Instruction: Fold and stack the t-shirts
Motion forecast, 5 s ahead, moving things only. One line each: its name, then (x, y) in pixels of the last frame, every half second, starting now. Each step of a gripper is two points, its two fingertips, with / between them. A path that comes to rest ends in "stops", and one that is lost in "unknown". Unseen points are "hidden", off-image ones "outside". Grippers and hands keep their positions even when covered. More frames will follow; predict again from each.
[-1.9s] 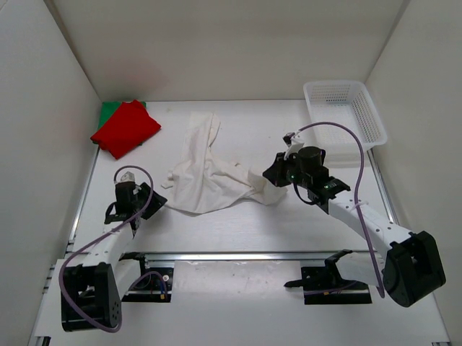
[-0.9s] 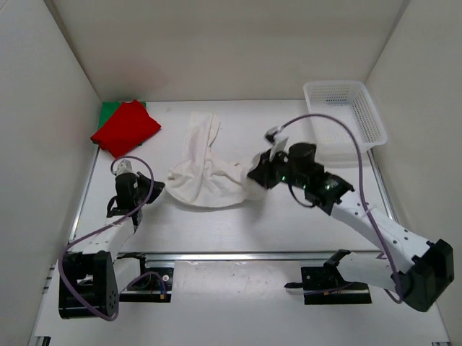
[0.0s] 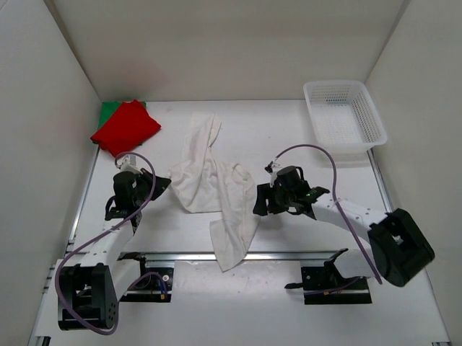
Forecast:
white t-shirt: (219, 189) (224, 177) (227, 170) (227, 170) (227, 170) (228, 160) (229, 148) (230, 140) (230, 132) (229, 144) (227, 155)
robot's left gripper: (169, 180)/(169, 180) (174, 184)/(174, 184) (176, 185)/(176, 185) (187, 187)/(187, 187) (187, 188)/(187, 188) (184, 154)/(184, 154) (107, 66)/(107, 66) (135, 100)/(135, 100) (148, 65)/(148, 65) (117, 62)/(117, 62) (150, 180)/(150, 180)
robot's right gripper: (254, 211)/(266, 208) (260, 166)/(261, 166) (273, 165)/(281, 166) (295, 210)/(305, 215) (291, 213)/(295, 216) (299, 165)/(300, 166) (335, 80)/(338, 79) (302, 75)/(304, 75) (302, 40)/(304, 40) (326, 27)/(328, 27) (302, 193)/(304, 193)

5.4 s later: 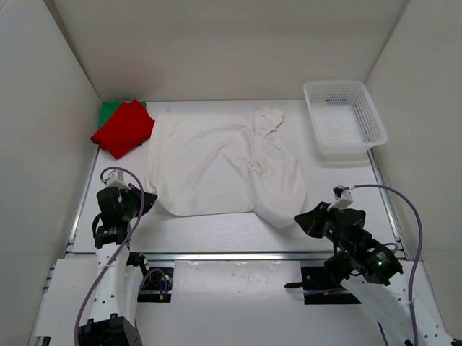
white t-shirt: (226, 166) (227, 167) (226, 162) (224, 157) (223, 155) (222, 154) (222, 154) (222, 154) (222, 153) (227, 142) (232, 129)
robot's left gripper: (155, 195)/(155, 195) (154, 187)/(154, 187) (150, 180)/(150, 180) (146, 161)/(146, 161) (145, 164)/(149, 156) (143, 187)/(146, 181) (146, 189)/(148, 184) (148, 185)/(148, 185) (147, 180)/(147, 180) (137, 136)/(137, 136) (117, 85)/(117, 85)
robot's right gripper: (295, 217)/(297, 217) (301, 211)/(303, 211) (293, 161)/(294, 162) (289, 138)/(291, 139) (285, 136)/(287, 137) (281, 138)/(290, 141) (292, 181)/(302, 185) (305, 183)/(314, 190) (304, 177)/(307, 179) (316, 147)/(318, 148) (343, 82)/(346, 82)

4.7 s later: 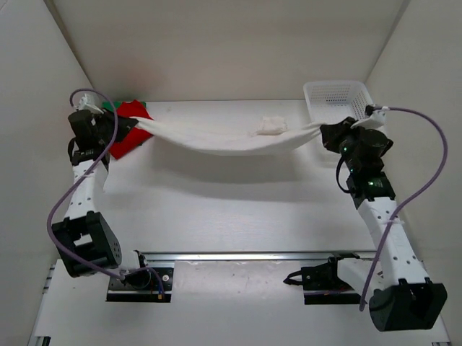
white t-shirt: (230, 137) (233, 124) (237, 110) (242, 81) (224, 122) (232, 148) (228, 163) (225, 172) stops
robot's left gripper: (135, 120)/(135, 120) (112, 74)/(112, 74) (144, 104)/(144, 104) (135, 59)/(135, 59) (151, 137)/(151, 137) (153, 176)/(153, 176) (135, 201)/(135, 201) (136, 199)/(144, 192) (213, 202)/(216, 201) (207, 213)/(211, 212) (206, 207)/(211, 207)
robot's right gripper: (323, 126)/(325, 127) (350, 65)/(353, 65) (307, 91)/(310, 92) (340, 24)/(342, 25) (301, 141)/(303, 142) (308, 193)/(310, 194) (307, 208)/(308, 209) (307, 196)/(313, 199) (275, 203)/(277, 203) (275, 209)/(278, 209) (249, 185)/(251, 185)

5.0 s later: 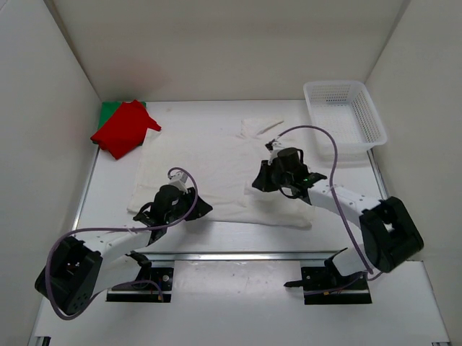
robot's left gripper: (207, 208)/(211, 207) (206, 200)/(210, 199) (201, 194)/(206, 193) (203, 193)/(207, 192) (203, 192)/(207, 190) (203, 190)/(208, 189) (203, 190)/(207, 188) (203, 188)/(207, 186) (192, 171)/(196, 169) (154, 140)/(161, 134) (145, 133)/(153, 128)
robot's right gripper: (254, 184)/(255, 184) (241, 173)/(244, 173) (270, 108)/(272, 108) (278, 118)/(286, 120) (275, 117)/(283, 119) (279, 118)/(286, 119) (279, 117)/(286, 120) (280, 120)/(285, 122) (279, 117)/(280, 117) (274, 111)/(275, 111) (270, 111)/(271, 111)

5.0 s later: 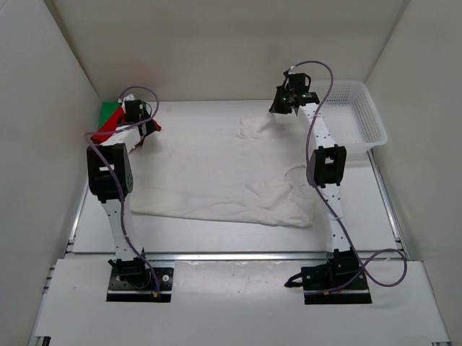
white t-shirt: (224, 175) (224, 175) (224, 175) (224, 177) (224, 178) (224, 185) (224, 189) (225, 193) stops
robot's left gripper: (145, 133)/(153, 128) (145, 131)/(151, 128) (150, 130)/(150, 130) (148, 130)/(148, 130) (143, 136)/(143, 136) (136, 147)/(136, 147) (133, 154)/(133, 154) (136, 168)/(136, 168) (135, 176)/(137, 172) (194, 176)/(196, 174) (195, 188)/(197, 187)
robot's right gripper: (270, 111)/(271, 111) (266, 111)/(268, 112) (266, 112)/(268, 112) (269, 123)/(271, 123) (276, 138)/(278, 138) (291, 160)/(293, 160) (301, 170)/(303, 171) (298, 199)/(300, 199) (297, 203)/(303, 204) (267, 181)/(274, 181) (263, 179)/(272, 178)

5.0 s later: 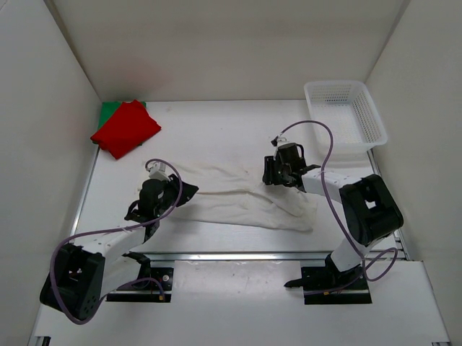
white t-shirt: (225, 194) (225, 194) (225, 194) (225, 194) (225, 194) (225, 194) (225, 194) (225, 194) (224, 194) (216, 182) (207, 166)
robot's left gripper: (195, 188)/(197, 187) (196, 188)/(199, 187) (197, 187)/(199, 185) (191, 182)/(194, 181) (203, 173)/(205, 171) (187, 171)/(189, 169) (169, 178)/(170, 175) (178, 167)/(180, 164) (173, 186)/(174, 183) (188, 168)/(190, 166) (201, 178)/(204, 176)
robot's right gripper: (263, 179)/(272, 178) (264, 181)/(266, 181) (259, 199)/(261, 198) (248, 209)/(254, 207) (295, 187)/(302, 189) (299, 177)/(304, 179) (309, 175)/(311, 176) (300, 164)/(305, 166) (288, 197)/(290, 198) (281, 187)/(282, 187) (250, 151)/(252, 151)

